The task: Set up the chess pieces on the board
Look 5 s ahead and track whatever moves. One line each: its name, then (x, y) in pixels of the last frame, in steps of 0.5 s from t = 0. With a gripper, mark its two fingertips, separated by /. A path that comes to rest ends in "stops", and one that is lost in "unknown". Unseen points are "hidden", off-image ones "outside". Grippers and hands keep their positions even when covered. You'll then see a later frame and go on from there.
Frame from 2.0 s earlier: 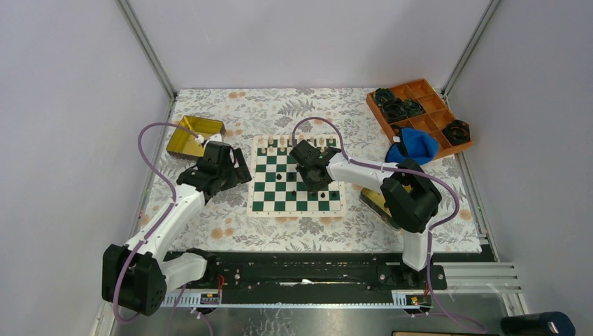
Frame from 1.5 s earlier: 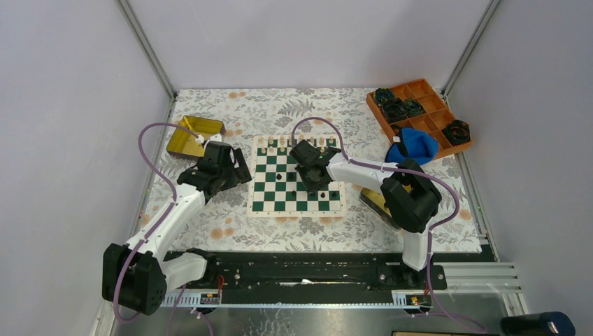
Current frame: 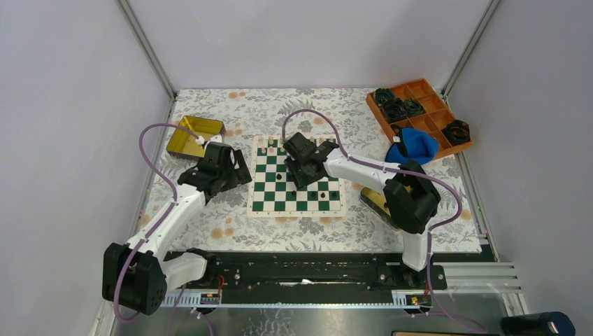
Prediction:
robot's right gripper: (299, 186)/(308, 182) (293, 193)/(302, 188) (291, 193)/(299, 188) (293, 193)/(297, 191) (293, 192)/(294, 191) (294, 190)/(295, 190) (302, 195)/(302, 195) (299, 197)/(305, 193) (295, 192)/(303, 187) (285, 175)/(293, 170) (289, 174)/(297, 169)

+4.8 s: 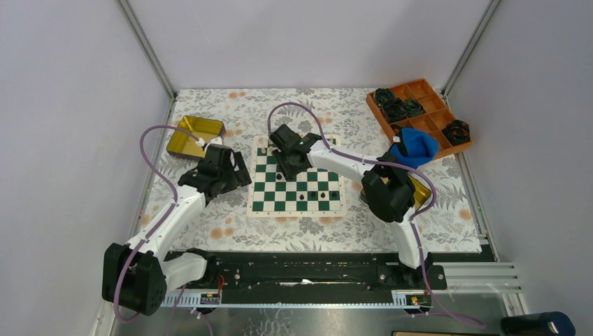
tall black chess piece: (290, 175) (290, 175) (290, 175) (290, 175) (290, 175) hidden hidden hidden (291, 205) stops
robot's right gripper: (288, 175)/(296, 171) (289, 175)/(296, 170) (291, 175)/(295, 173) (292, 173)/(293, 173) (294, 175)/(296, 174) (290, 192)/(292, 191) (289, 200)/(291, 199) (291, 202)/(292, 201) stops

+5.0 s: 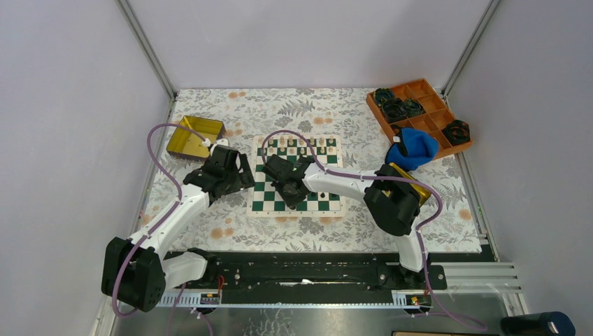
robot's right gripper: (293, 205)/(294, 204) (291, 204)/(293, 203) (288, 206)/(296, 201) (283, 193)/(292, 188) (296, 163)/(306, 159) (295, 156)/(304, 152) (298, 157)/(304, 155) (300, 159)/(302, 158) (301, 157)/(302, 156) (299, 159)/(301, 158) (306, 170)/(308, 169)

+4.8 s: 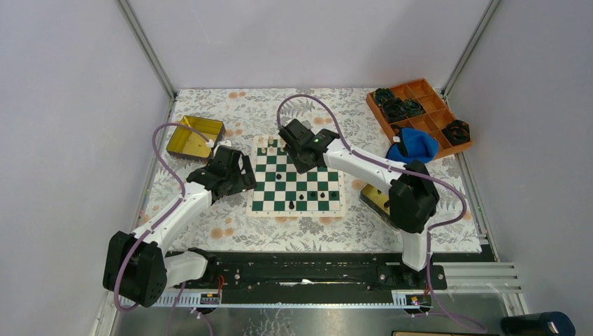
robot's right gripper: (303, 168)/(305, 167) (306, 180)/(308, 179) (307, 195)/(309, 194) (305, 199)/(307, 198) (301, 204)/(303, 203) (300, 207)/(301, 206) (299, 206)/(301, 205) (300, 204)/(302, 203) stops

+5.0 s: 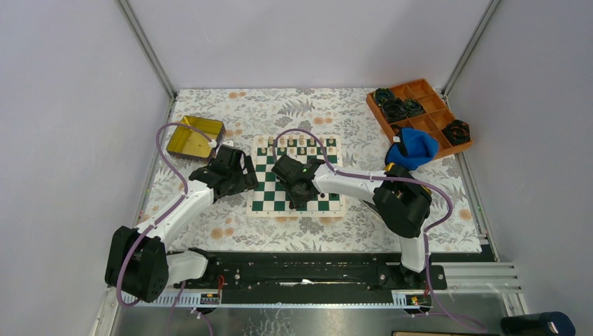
robot's left gripper: (231, 189)/(255, 183) (231, 185)/(255, 179) (249, 160)/(272, 156) (248, 171)/(272, 167) (239, 162)/(265, 160) (246, 164)/(272, 161) (262, 168)/(284, 168) (268, 167)/(283, 167) (271, 170)/(283, 170) (273, 172)/(280, 172) (275, 172)/(277, 172)
robot's right gripper: (298, 204)/(304, 200) (299, 194)/(308, 190) (302, 165)/(314, 161) (293, 156)/(305, 153) (288, 149)/(300, 146) (299, 154)/(312, 150) (323, 138)/(336, 137) (321, 138)/(333, 138) stops

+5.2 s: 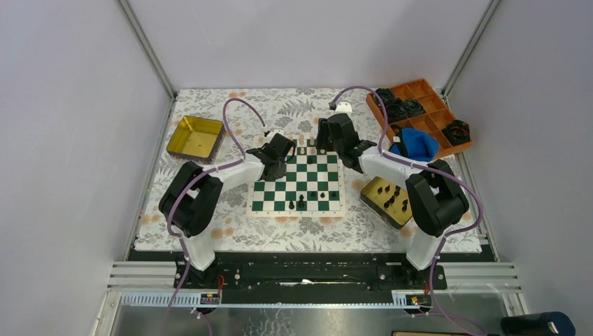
small black chess piece: (279, 176) hidden hidden hidden hidden (280, 205) stops
robot's left gripper: (275, 171)/(276, 171) (268, 173)/(269, 173) (263, 193)/(264, 193) (276, 199)/(277, 199) (281, 200)/(282, 200) (277, 202)/(278, 202) (277, 201)/(280, 201) (278, 201)/(279, 201) (274, 202)/(284, 201) (273, 195)/(284, 194) (269, 187)/(282, 186)
robot's right gripper: (318, 138)/(331, 138) (319, 140)/(331, 140) (321, 150)/(333, 149) (322, 152)/(334, 151) (322, 153)/(334, 153) (322, 153)/(334, 153) (322, 154)/(334, 153) (321, 155)/(334, 154) (320, 155)/(332, 154) (313, 150)/(324, 149) (307, 158)/(318, 156)

